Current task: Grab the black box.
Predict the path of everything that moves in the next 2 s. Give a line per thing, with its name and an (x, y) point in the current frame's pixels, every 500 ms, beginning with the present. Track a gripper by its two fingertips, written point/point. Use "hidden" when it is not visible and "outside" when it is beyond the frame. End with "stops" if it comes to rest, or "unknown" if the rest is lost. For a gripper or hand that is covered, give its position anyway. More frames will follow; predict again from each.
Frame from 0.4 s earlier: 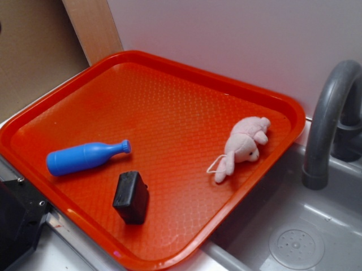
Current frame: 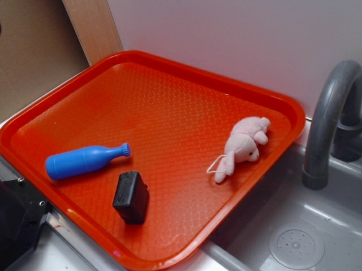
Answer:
robot's right gripper: outside (41, 73)/(67, 91) (74, 113)/(112, 118) (89, 160)/(135, 158) (112, 203)/(158, 205)

